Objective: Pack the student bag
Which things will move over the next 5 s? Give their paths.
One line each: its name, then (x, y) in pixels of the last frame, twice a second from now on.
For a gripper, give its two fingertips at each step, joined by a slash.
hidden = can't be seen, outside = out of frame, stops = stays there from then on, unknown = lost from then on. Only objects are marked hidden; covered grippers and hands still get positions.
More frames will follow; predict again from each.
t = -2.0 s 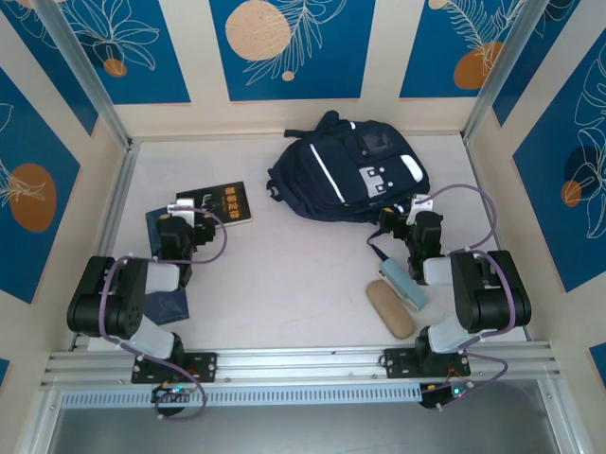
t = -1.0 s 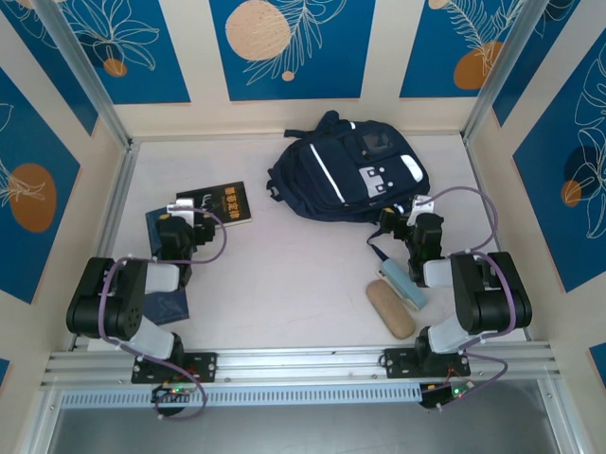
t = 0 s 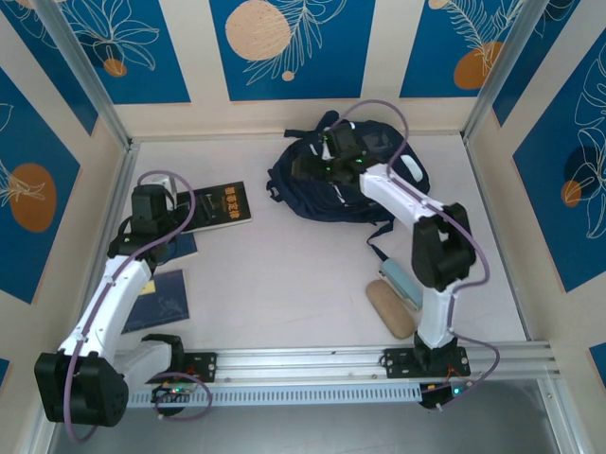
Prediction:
navy blue backpack: (348, 170) (348, 172) (345, 181) (340, 193) (336, 205) (312, 213) (295, 218) (296, 217) (296, 217) (295, 212) (292, 205)
black book with orange title: (214, 206) (214, 206) (214, 206) (214, 206) (214, 206) (200, 211) (190, 214) stops
robot's left gripper: (172, 214)/(204, 204) (180, 225)/(210, 213) (193, 219)/(220, 208) (254, 210)/(276, 205) (306, 209)/(322, 207) (279, 229)/(295, 228) (271, 225)/(294, 230) (308, 243)/(323, 253) (310, 246)/(323, 258) (312, 243)/(313, 244) (294, 207)/(295, 207)
robot's right gripper: (300, 169)/(329, 172) (278, 182)/(300, 182) (284, 235)/(301, 229) (322, 211)/(343, 211) (370, 212)/(389, 224) (339, 214)/(358, 221) (346, 199)/(368, 212) (367, 207)/(391, 224) (369, 207)/(392, 225) (371, 208)/(392, 223) (359, 206)/(380, 213)

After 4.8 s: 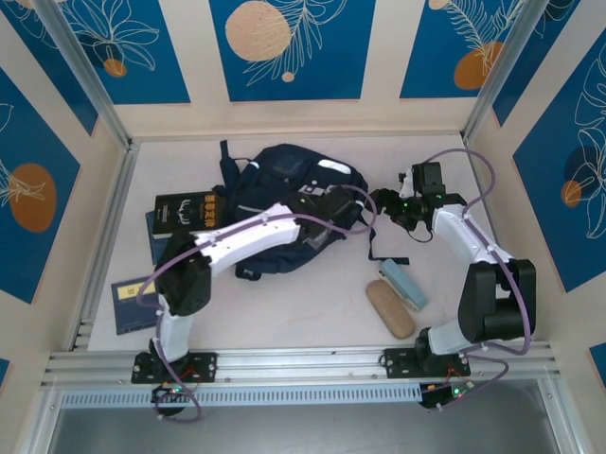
navy blue backpack: (293, 208) (290, 202) (289, 196) stops
robot's left gripper: (305, 223)/(306, 224) (285, 197)/(285, 197) (284, 188)/(284, 188) (286, 183)/(286, 183) (289, 183)/(289, 183) (294, 185)/(294, 185) (293, 184)/(293, 184) (289, 179)/(289, 179) stops
robot's right gripper: (369, 206)/(391, 216) (342, 217)/(356, 217) (333, 215)/(342, 214) (329, 211)/(336, 211) (333, 214)/(334, 214) (332, 228)/(338, 226) (337, 217)/(346, 215) (331, 214)/(337, 213) (326, 210)/(333, 207) (322, 209)/(326, 207) (321, 212)/(326, 210)

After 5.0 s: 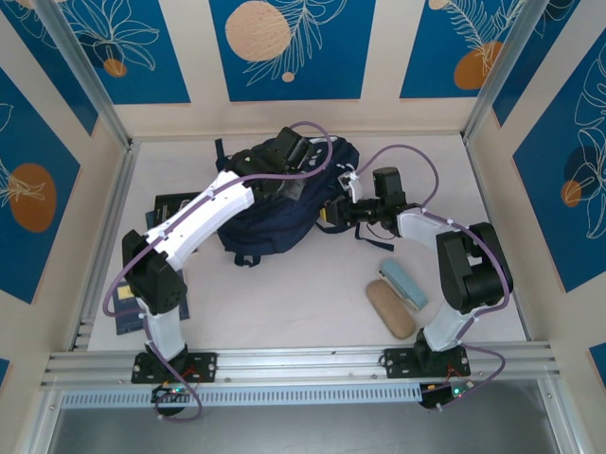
navy blue backpack: (289, 195) (291, 196) (293, 198) (298, 197) (304, 195) (306, 195) (308, 195) (309, 195) (310, 197) (308, 199) (304, 200)
robot's left gripper: (288, 179)/(288, 179) (289, 179)/(289, 179) (305, 190)/(305, 190) (289, 185)/(307, 189) (300, 195)/(312, 206) (308, 200)/(317, 213) (312, 208)/(313, 209) (316, 201)/(316, 201) (313, 200)/(313, 200) (312, 200)/(312, 200) (302, 196)/(313, 201)
robot's right gripper: (321, 212)/(326, 210) (323, 211)/(324, 211) (314, 242)/(314, 242) (342, 227)/(343, 227) (348, 218)/(349, 218) (350, 221)/(350, 221) (348, 224)/(349, 224) (321, 239)/(321, 239) (334, 222)/(349, 225) (347, 210)/(358, 221) (337, 212)/(337, 213)

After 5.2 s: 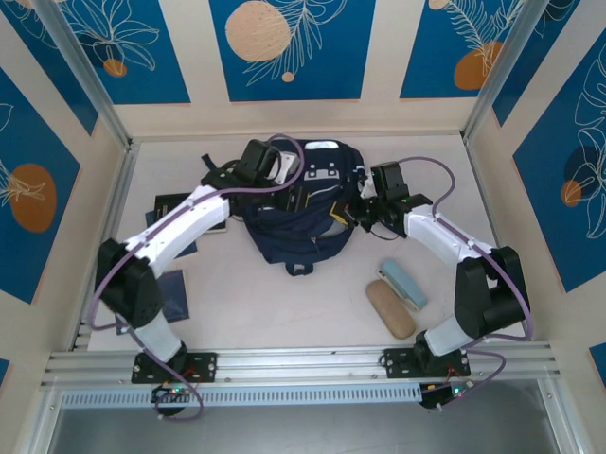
navy blue backpack: (302, 201) (294, 199) (292, 199) (290, 199) (290, 200) (297, 200) (310, 201) stops
robot's left gripper: (287, 195)/(303, 199) (279, 240)/(294, 238) (290, 244)/(299, 242) (288, 241)/(294, 240) (290, 243)/(290, 243) (285, 239)/(285, 239) (264, 239)/(264, 239) (279, 245)/(294, 247) (288, 253)/(299, 255) (292, 255)/(299, 256) (293, 257)/(293, 257)
robot's right gripper: (331, 213)/(332, 213) (313, 205)/(314, 206) (307, 206)/(308, 206) (305, 209)/(306, 210) (306, 213)/(307, 214) (325, 217)/(326, 217) (350, 216)/(350, 217) stops

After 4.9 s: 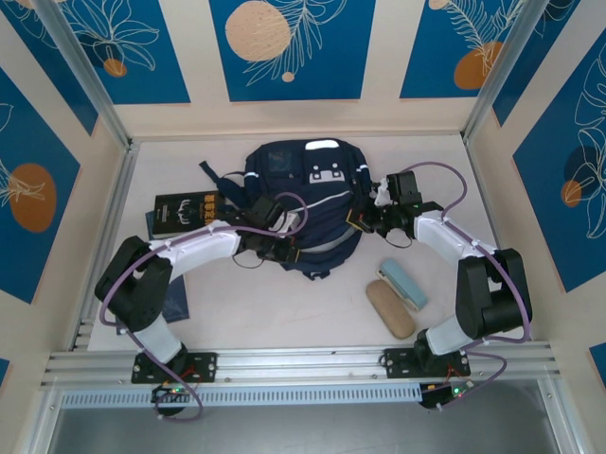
navy blue backpack: (309, 202) (312, 202) (319, 203) (320, 203) (321, 203) (321, 203) (321, 202) (319, 194) stops
black book with orange title: (190, 214) (190, 214) (190, 214) (190, 214) (190, 214) (190, 214) (190, 214) (190, 214) (191, 214) (196, 216) (226, 236)
robot's left gripper: (295, 257)/(295, 257) (275, 251)/(275, 251) (295, 248)/(295, 248) (305, 250)/(305, 250) (306, 250)/(306, 250) (281, 240)/(281, 240) (262, 211)/(262, 211) (231, 191)/(251, 191) (205, 207)/(230, 203) (215, 216)/(233, 213) (247, 233)/(264, 230)
robot's right gripper: (348, 219)/(349, 220) (359, 220)/(359, 221) (362, 215)/(374, 227) (336, 237)/(348, 252) (341, 247)/(348, 258) (347, 251)/(349, 253) (347, 251)/(348, 253) (327, 228)/(336, 239) (320, 210)/(343, 227) (324, 218)/(347, 235) (330, 222)/(353, 239)

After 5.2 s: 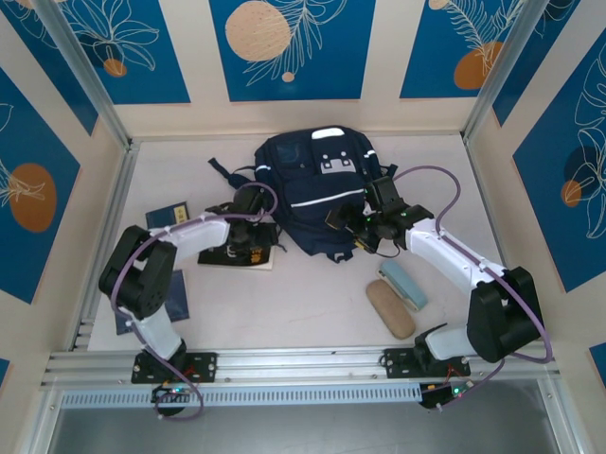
black book with orange title: (238, 244) (244, 264) (243, 264) (246, 267) (249, 270) (251, 272) (253, 273) (264, 278) (270, 279) (272, 280) (276, 278)
robot's left gripper: (256, 247)/(273, 243) (252, 265)/(276, 258) (224, 252)/(236, 248) (223, 261)/(231, 258) (232, 284)/(240, 281) (222, 257)/(245, 253) (220, 266)/(242, 261) (239, 286)/(251, 284) (242, 286)/(254, 283) (246, 289)/(259, 285) (256, 279)/(267, 274)
robot's right gripper: (331, 223)/(354, 239) (327, 227)/(350, 241) (284, 250)/(293, 251) (274, 263)/(279, 264) (271, 245)/(276, 245) (276, 240)/(293, 242) (275, 257)/(292, 258) (284, 258)/(302, 259) (293, 267)/(304, 268) stops

